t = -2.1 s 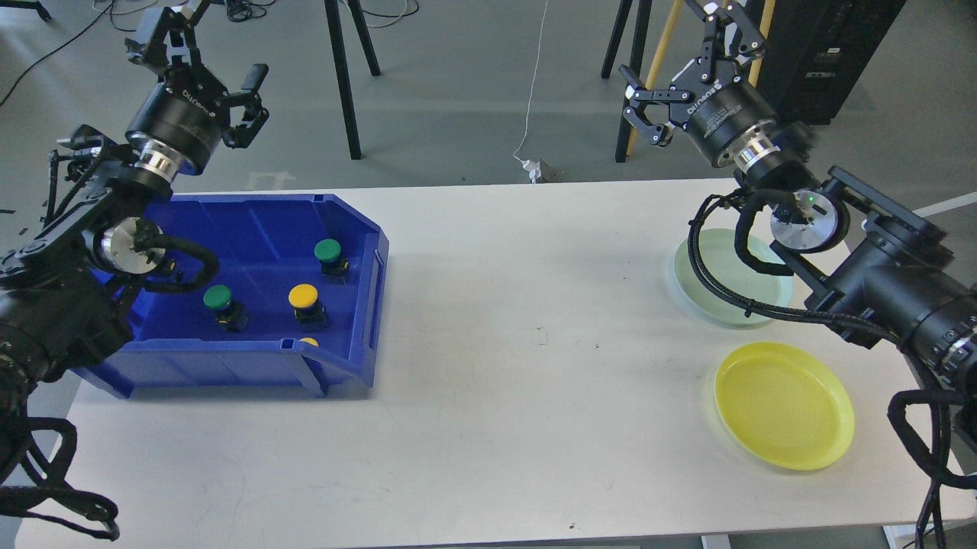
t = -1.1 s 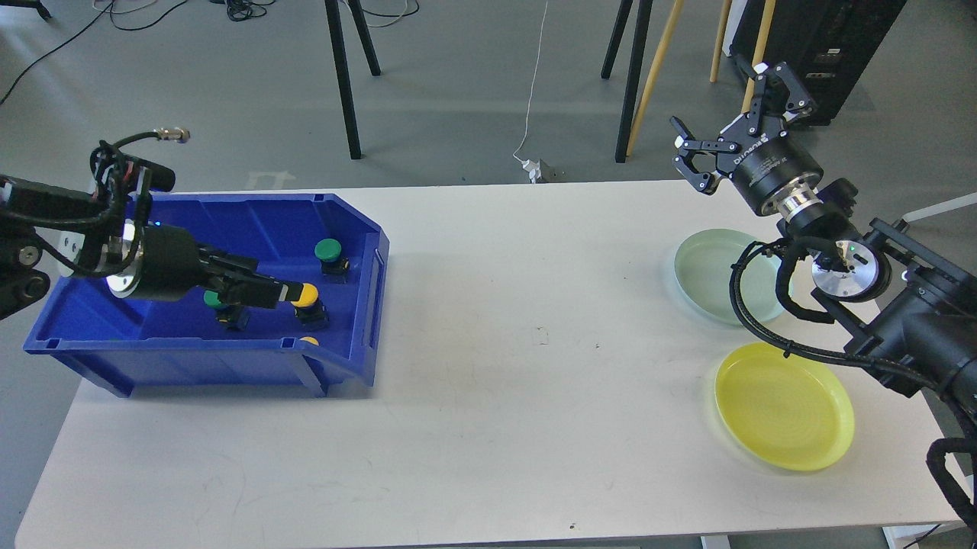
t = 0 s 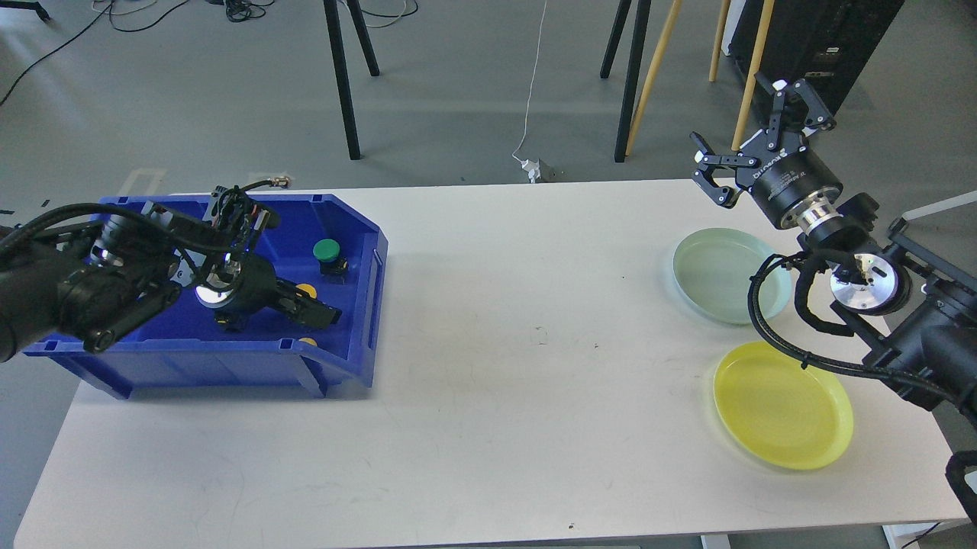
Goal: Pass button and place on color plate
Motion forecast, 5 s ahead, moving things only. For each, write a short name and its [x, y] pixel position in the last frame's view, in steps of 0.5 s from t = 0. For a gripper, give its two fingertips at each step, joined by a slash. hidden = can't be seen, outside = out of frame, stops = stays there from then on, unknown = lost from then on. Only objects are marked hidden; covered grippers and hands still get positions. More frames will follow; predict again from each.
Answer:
yellow push button: [308, 305] [308, 305] [304, 294] [267, 210] [504, 156] [529, 181] [527, 180] [522, 177] [541, 173] [567, 168] [663, 202]
robot's left gripper: [326, 316]/[282, 292] [325, 313]/[296, 299] [306, 306]/[305, 305] [264, 213]/[263, 212] [486, 138]/[485, 139] [525, 175]/[524, 176] [521, 173]/[520, 174] [516, 174]/[515, 175] [513, 178]/[510, 182] [499, 131]/[484, 170] [414, 115]/[401, 156]
robot's right gripper: [756, 77]/[697, 131] [756, 92]/[697, 144] [756, 96]/[698, 148] [748, 87]/[690, 142] [683, 189]/[650, 256] [578, 159]/[545, 229] [562, 157]/[533, 214] [536, 175]/[532, 183] [534, 172]/[534, 173] [538, 175]/[537, 175] [719, 223]/[719, 223]

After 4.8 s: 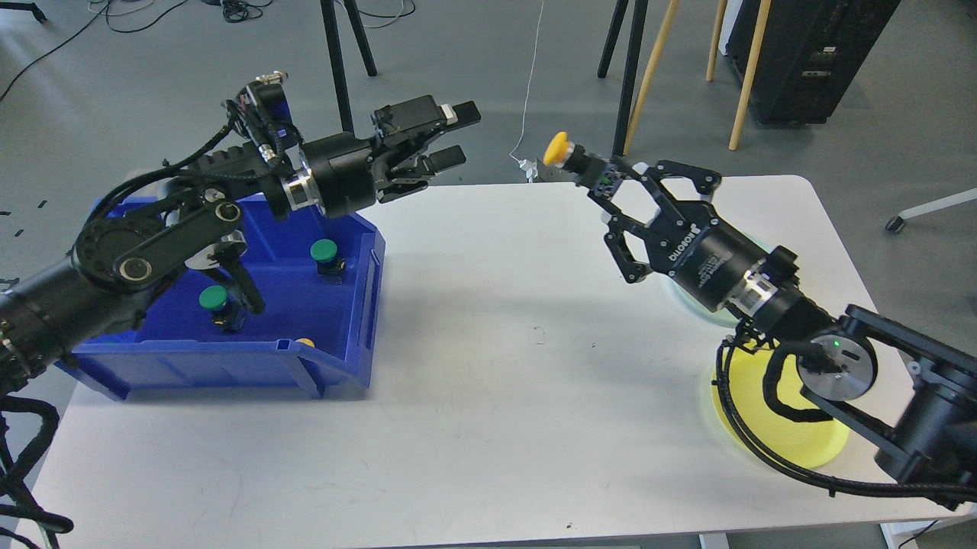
yellow push button: [583, 165] [748, 318] [797, 402] [792, 410] stops
green push button: [220, 310] [220, 310] [220, 310] [220, 310] [221, 310] [227, 306] [361, 177] [475, 119] [519, 117] [522, 113] [540, 111]
robot's left gripper: [472, 123]/[459, 164] [325, 153]/[289, 166] [216, 261]/[165, 239] [229, 300]/[179, 284] [226, 309]/[188, 297] [215, 305]/[211, 304] [308, 170]/[305, 171] [475, 117]/[474, 120] [506, 127]/[504, 130] [490, 118]/[488, 122] [481, 109]/[474, 128]
robot's right gripper: [596, 174]/[596, 174] [811, 382]/[809, 383] [847, 406]/[775, 427] [883, 367]/[805, 385] [883, 368]/[805, 387] [883, 373]/[806, 391] [884, 238]/[808, 283] [627, 129]/[606, 192] [592, 68]/[565, 138] [501, 90]/[491, 131] [502, 99]/[502, 99]

